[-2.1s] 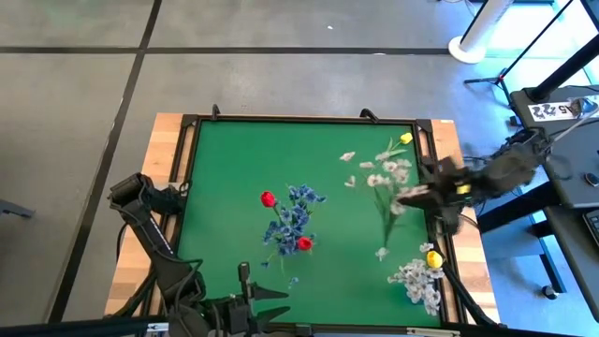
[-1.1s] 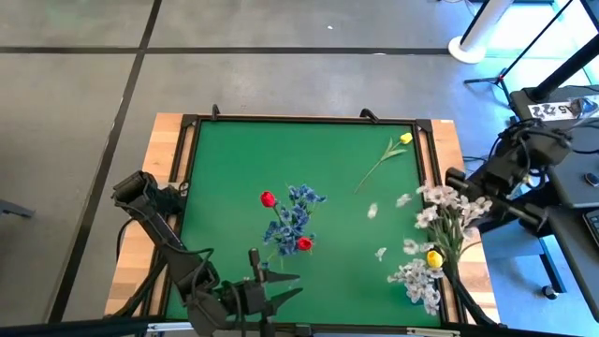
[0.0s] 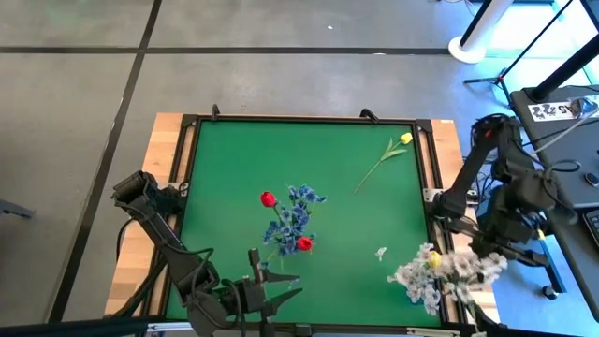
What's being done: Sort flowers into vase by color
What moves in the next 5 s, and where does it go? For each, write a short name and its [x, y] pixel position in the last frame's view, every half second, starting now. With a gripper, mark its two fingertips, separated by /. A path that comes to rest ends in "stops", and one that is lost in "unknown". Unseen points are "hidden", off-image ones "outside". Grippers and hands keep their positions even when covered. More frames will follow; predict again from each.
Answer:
white blossom bunch: [461, 276] [464, 289] [455, 297] [441, 296] [434, 297] stops
robot's left gripper: [300, 278]/[302, 288] [300, 278]/[302, 288] [300, 277]/[302, 288] [305, 268]/[308, 278] [307, 266]/[309, 276] [307, 266]/[309, 276] [306, 267]/[309, 277] [282, 271]/[285, 282] [254, 296]/[256, 308] stops
robot's right gripper: [484, 284]/[483, 283] [485, 295]/[484, 294] [474, 307]/[472, 306] [459, 307]/[457, 306] [455, 305]/[449, 299] [472, 293]/[454, 277] [380, 187]/[384, 173] [360, 156]/[369, 152] [352, 178]/[361, 178] [355, 192]/[365, 190] [364, 192]/[374, 192]

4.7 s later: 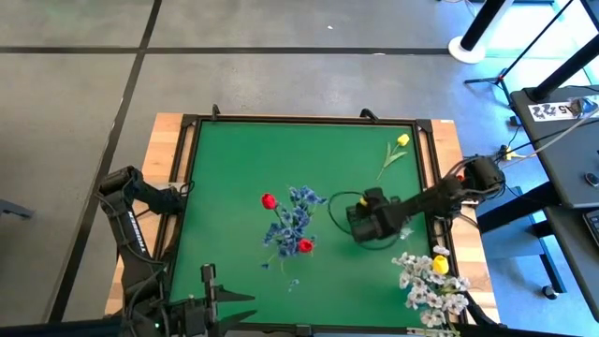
yellow tulip: [387, 163] [377, 166] [359, 172] [356, 182] [355, 182] [353, 184] [349, 192] [345, 199] [377, 215] [406, 228] [418, 238]
yellow tulip: [433, 273] [433, 273] [433, 273] [435, 276] [433, 274] [433, 274] [433, 274] [433, 274] [436, 275] [442, 275] [449, 274]
robot's left gripper: [254, 299]/[256, 311] [255, 300]/[256, 311] [255, 300]/[256, 311] [255, 300]/[256, 312] [255, 300]/[256, 312] [256, 300]/[257, 312] [256, 300]/[257, 312] [255, 301]/[256, 312] [258, 297]/[259, 309] [266, 293]/[267, 304] [278, 283]/[280, 294]
robot's right gripper: [360, 201]/[369, 199] [367, 191]/[377, 192] [370, 209]/[371, 209] [361, 211]/[369, 208] [355, 175]/[365, 173] [351, 180]/[360, 177] [347, 186]/[353, 183] [338, 198]/[338, 198] [383, 229]/[383, 228] [404, 231]/[404, 230] [412, 241]/[412, 241]

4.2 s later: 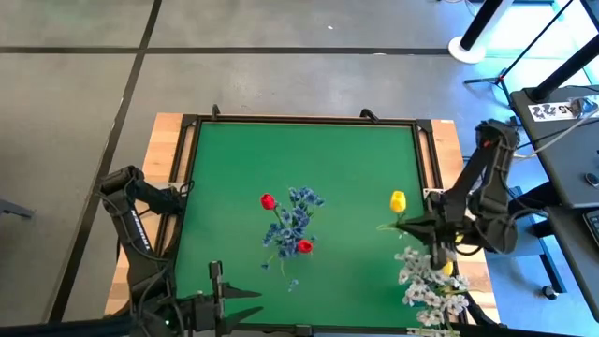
white blossom bunch: [434, 301] [434, 301] [434, 301] [435, 300] [437, 299] [439, 299] [439, 302] [439, 305] [438, 307] stops
yellow tulip: [400, 223] [411, 232] [422, 242] [437, 249] [453, 242] [458, 252] [457, 274] [454, 290] [448, 294] [441, 298] [439, 302]
yellow tulip: [437, 275] [444, 274] [452, 273] [458, 272] [456, 272] [464, 275] [465, 284] [463, 288] [460, 284] [457, 285] [462, 290]
white blossom bunch: [421, 271] [422, 272] [423, 273] [424, 272] [427, 271] [431, 271] [432, 276] [429, 280] [424, 282] [421, 284] [418, 284]
robot's left gripper: [261, 296]/[262, 307] [270, 287]/[272, 298] [280, 285]/[281, 296] [279, 289]/[279, 300] [280, 287]/[281, 298] [280, 276]/[282, 287] [287, 266]/[289, 277] [280, 276]/[282, 287] [278, 286]/[279, 296] [286, 299]/[285, 310] [286, 297]/[286, 308]
robot's right gripper: [396, 226]/[396, 225] [407, 235]/[407, 235] [416, 247]/[416, 247] [429, 248]/[429, 248] [463, 238]/[463, 237] [462, 254]/[462, 253] [449, 271]/[447, 270] [450, 291]/[449, 291] [441, 294]/[441, 293] [438, 296]/[436, 295] [439, 303]/[429, 298]

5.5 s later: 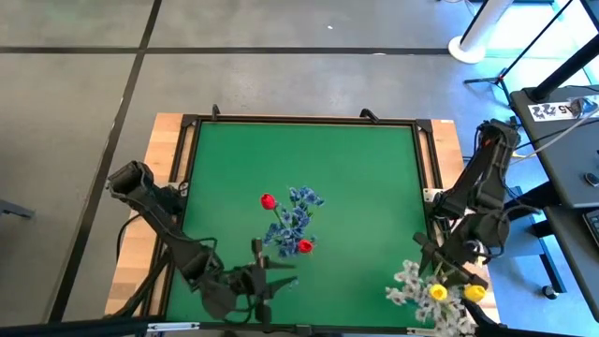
yellow tulip: [431, 296] [417, 292] [417, 292] [417, 292] [414, 292] [407, 295] [401, 299] stops
yellow tulip: [460, 290] [458, 256] [445, 261] [465, 217] [406, 229] [380, 229] [377, 224] [377, 224] [377, 224] [374, 224] [388, 222]
robot's left gripper: [295, 269]/[296, 279] [257, 219]/[259, 228] [253, 190]/[254, 198] [257, 187]/[258, 195] [258, 188]/[259, 197] [257, 196]/[257, 205] [256, 207]/[255, 216] [261, 217]/[260, 225] [262, 217]/[261, 226] [260, 220]/[259, 229] [256, 214]/[255, 223]
robot's right gripper: [434, 297]/[417, 283] [438, 259]/[426, 245] [416, 235]/[409, 219] [409, 213]/[406, 195] [385, 205]/[385, 192] [366, 196]/[367, 195] [357, 192]/[358, 188] [376, 212]/[370, 199] [381, 224]/[374, 213] [376, 223]/[373, 219] [365, 223]/[365, 223]

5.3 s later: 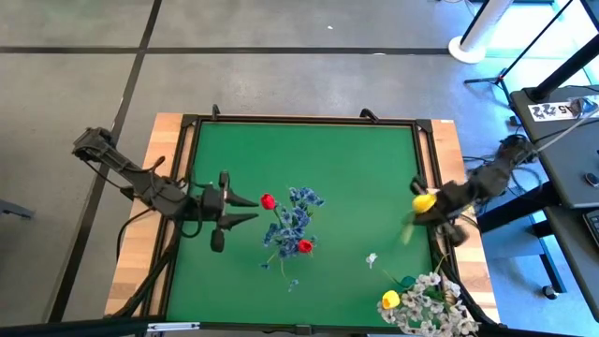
yellow tulip: [401, 299] [401, 299] [399, 302] [404, 308] [411, 314] stops
yellow tulip: [417, 217] [441, 256] [432, 278] [428, 287] [428, 282] stops
robot's left gripper: [258, 208]/[258, 217] [260, 196]/[260, 205] [263, 186]/[264, 194] [265, 171]/[266, 178] [256, 161]/[257, 168] [253, 155]/[254, 162] [249, 148]/[250, 154] [242, 168]/[242, 172] [237, 175]/[237, 176] [237, 182]/[237, 183] [237, 184]/[237, 184]
robot's right gripper: [400, 225]/[400, 225] [434, 256]/[434, 256] [434, 275]/[434, 275] [414, 280]/[412, 277] [440, 267]/[428, 254] [416, 220]/[412, 210] [364, 212]/[363, 211] [371, 182]/[371, 182] [383, 181]/[383, 181] [375, 191]/[375, 191] [375, 190]/[375, 190]

